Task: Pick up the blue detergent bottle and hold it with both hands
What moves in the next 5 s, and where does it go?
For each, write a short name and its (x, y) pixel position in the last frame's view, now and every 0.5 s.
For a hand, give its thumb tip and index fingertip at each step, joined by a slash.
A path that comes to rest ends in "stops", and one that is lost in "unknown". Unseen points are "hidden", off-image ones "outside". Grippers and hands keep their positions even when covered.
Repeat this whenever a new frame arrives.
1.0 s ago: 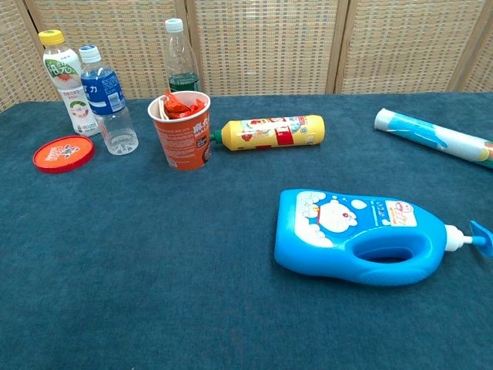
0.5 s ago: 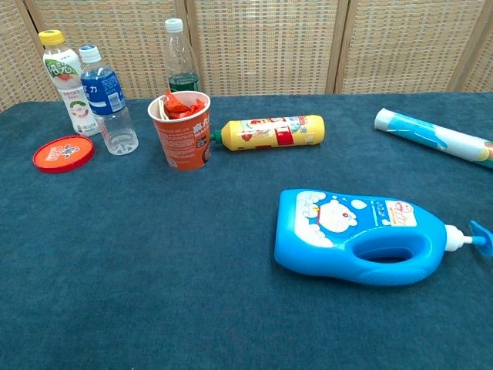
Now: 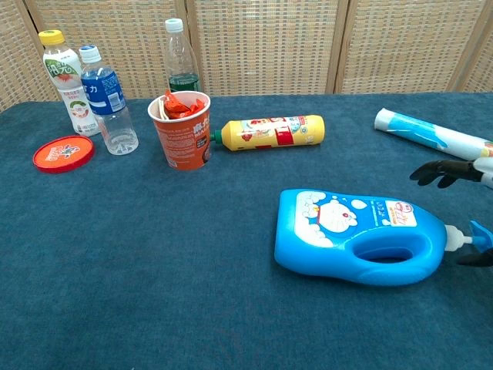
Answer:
blue detergent bottle: (367, 237) (360, 229) (359, 219) (356, 215) (348, 203) (321, 183) (284, 141) (257, 80) (247, 86) (225, 86) (206, 88)
left robot hand: outside outside outside outside outside outside outside (69, 115)/(54, 5) (172, 111)/(169, 0) (182, 121)/(209, 1) (188, 129)/(216, 4)
right robot hand: (458, 262)/(411, 177) (432, 259)/(398, 192) (436, 247)/(411, 190) (430, 234)/(419, 197) (425, 211)/(419, 180) (403, 171)/(394, 141) (367, 129)/(362, 98) (330, 80)/(340, 51) (315, 91)/(328, 65) (299, 91)/(313, 64) (282, 93)/(299, 65)

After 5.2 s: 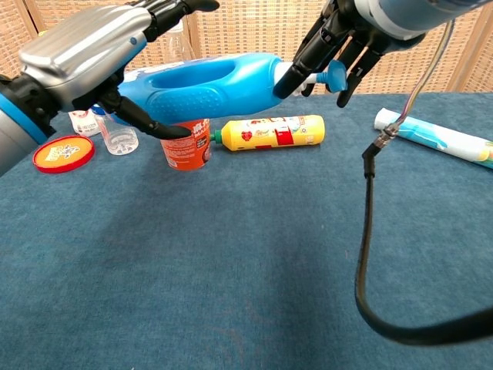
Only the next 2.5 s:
blue detergent bottle: (199, 89) (200, 84) (207, 70) (196, 68) (183, 72) (175, 77)
left robot hand: (190, 133)/(219, 5) (207, 117)/(227, 15) (198, 84)/(209, 36) (183, 63)/(195, 24) (180, 53)/(185, 18) (174, 55)/(176, 21)
right robot hand: (276, 93)/(293, 65) (275, 94)/(293, 64) (278, 96)/(296, 61) (283, 104)/(300, 59) (265, 86)/(288, 26) (289, 76)/(308, 12)

